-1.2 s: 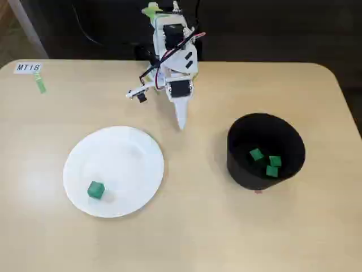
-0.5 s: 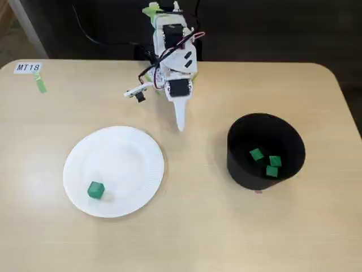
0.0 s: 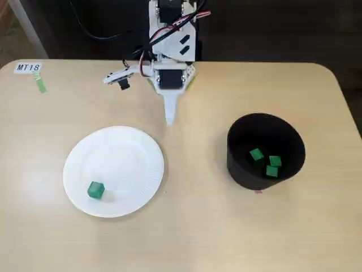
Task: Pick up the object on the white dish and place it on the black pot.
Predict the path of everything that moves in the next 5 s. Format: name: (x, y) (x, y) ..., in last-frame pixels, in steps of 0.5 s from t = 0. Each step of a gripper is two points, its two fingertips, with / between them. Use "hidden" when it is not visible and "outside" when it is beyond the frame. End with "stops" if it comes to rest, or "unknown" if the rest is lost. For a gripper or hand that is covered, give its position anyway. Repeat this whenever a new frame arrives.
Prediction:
green cube: (96, 190) (96, 190) (96, 190) (96, 190) (96, 190) (96, 190) (97, 190) (97, 189) (98, 186) (135, 172) (196, 151)
gripper: (171, 124)/(171, 124) (135, 143)/(135, 143) (113, 159)/(111, 162) (105, 162)/(90, 183) (101, 172)/(85, 197) (97, 182)/(83, 205) (96, 184)/(86, 199) (98, 181)/(88, 198) (99, 181)/(94, 188) (100, 184)/(95, 192) (166, 166)/(166, 174)

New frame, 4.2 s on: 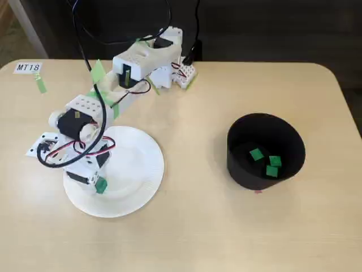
green cube: (99, 185) (159, 164) (220, 143) (259, 134) (262, 143) (257, 166) (255, 172) stops
gripper: (99, 181)/(94, 188) (112, 184)/(107, 192) (212, 146)/(215, 153) (261, 130)/(267, 137) (261, 140)/(268, 147) (265, 138)/(291, 161) (277, 103)/(277, 103) (192, 28)/(192, 28) (178, 86)/(178, 86) (176, 119)/(176, 119) (174, 126)/(174, 126)

